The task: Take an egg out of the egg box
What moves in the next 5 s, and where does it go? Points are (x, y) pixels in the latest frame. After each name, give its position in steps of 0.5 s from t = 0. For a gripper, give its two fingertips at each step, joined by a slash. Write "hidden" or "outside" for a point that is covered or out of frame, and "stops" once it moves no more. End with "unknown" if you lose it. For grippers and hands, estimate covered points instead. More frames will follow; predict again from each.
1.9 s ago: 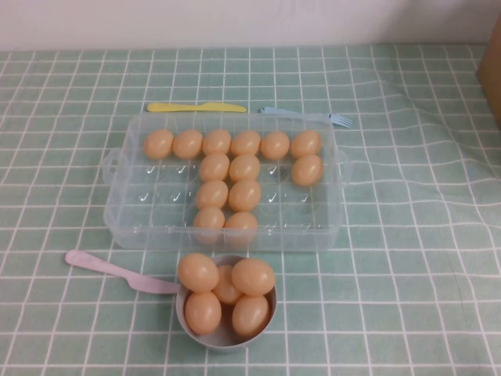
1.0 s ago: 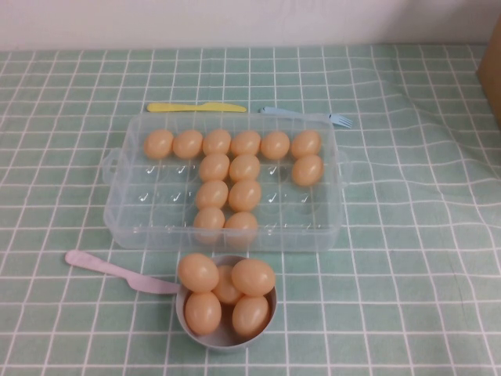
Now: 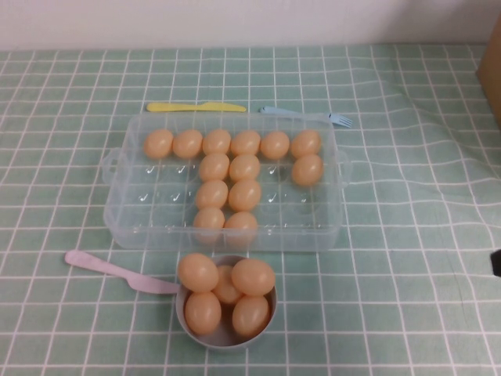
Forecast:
clear plastic egg box: (226, 180) (226, 180) (226, 180) (226, 180) (226, 180) (227, 180) (228, 180) (230, 180) (237, 179) stops
robot's right gripper: (499, 265)/(499, 265) (324, 201)/(324, 201) (282, 190)/(295, 173) (292, 160)/(315, 141) (297, 173)/(320, 155) (294, 173)/(318, 154) (292, 177)/(318, 156) (290, 181)/(318, 158) (296, 183)/(319, 164) (301, 169)/(321, 154) (264, 221)/(291, 205)

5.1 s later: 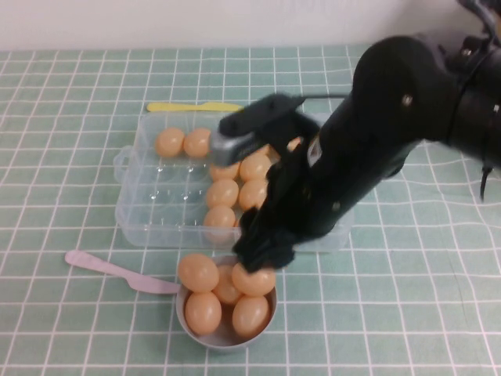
robot's right gripper: (250, 259)/(276, 239) (207, 345)/(226, 316) (202, 346)/(217, 316) (209, 331)/(222, 301) (207, 329)/(221, 299) (207, 331)/(221, 298) (201, 331)/(215, 295) (263, 317)/(264, 316) (438, 360)/(439, 359) (497, 305)/(497, 305) outside

